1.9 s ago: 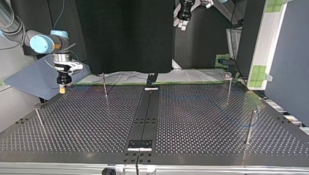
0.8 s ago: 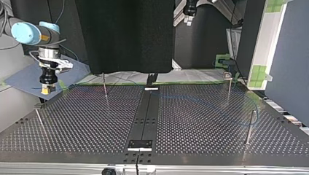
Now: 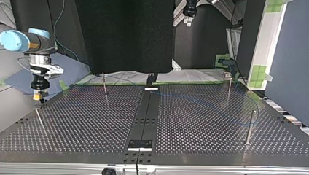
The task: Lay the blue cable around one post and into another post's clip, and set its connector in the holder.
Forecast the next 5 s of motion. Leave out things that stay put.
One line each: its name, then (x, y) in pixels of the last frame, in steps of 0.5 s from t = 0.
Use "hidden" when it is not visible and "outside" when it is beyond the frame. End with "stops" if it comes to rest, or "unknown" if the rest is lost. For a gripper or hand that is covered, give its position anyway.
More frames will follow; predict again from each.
robot's right gripper: (41, 96) (40, 95) (38, 98) (45, 94) (42, 94) (45, 94) (39, 96) (36, 97) (36, 98) (38, 98) (37, 101)

